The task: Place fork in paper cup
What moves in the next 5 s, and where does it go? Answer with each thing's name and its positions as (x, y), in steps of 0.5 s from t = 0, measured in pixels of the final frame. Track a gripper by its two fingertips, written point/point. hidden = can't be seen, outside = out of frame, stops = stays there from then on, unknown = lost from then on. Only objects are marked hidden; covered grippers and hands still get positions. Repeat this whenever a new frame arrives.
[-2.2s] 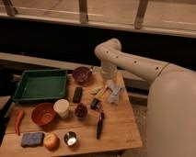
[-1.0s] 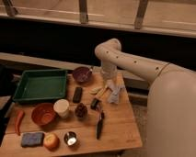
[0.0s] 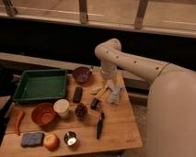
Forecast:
robot's right gripper: (104, 87)/(118, 85) (104, 86)/(117, 83) (97, 76)/(110, 75) (93, 67)/(105, 66) (92, 66)/(103, 65) (89, 71)/(100, 71) (88, 70)/(99, 69) (88, 68)/(99, 67) (89, 70)/(100, 68) (89, 68)/(100, 66) (90, 66)/(100, 65)

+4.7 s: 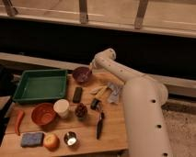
metal fork: (88, 73) (87, 73) (86, 74) (85, 74) (83, 73) (81, 72) (79, 71) (76, 73) (73, 77) (72, 83) (71, 84)
robot's right gripper: (91, 67)/(101, 66) (89, 66)/(100, 65) (91, 66)/(94, 65) (90, 67)/(93, 66) (88, 64)/(92, 64) (86, 64)/(90, 63) (86, 63)/(89, 62) (80, 63)/(84, 62) (76, 67)/(79, 66) (75, 71)/(77, 69) (75, 72)/(77, 70)

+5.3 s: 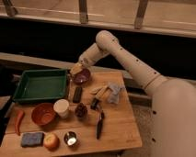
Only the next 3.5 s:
metal fork: (70, 84) (68, 88) (66, 93) (65, 97) (64, 102) (64, 105) (63, 106) (62, 106)
robot's right gripper: (73, 73)/(75, 71) (68, 76)/(71, 73) (66, 81)/(69, 78) (68, 86)/(71, 83) (66, 91)/(69, 88) (65, 95)/(67, 92) (62, 97)/(68, 90) (60, 99)/(69, 88)

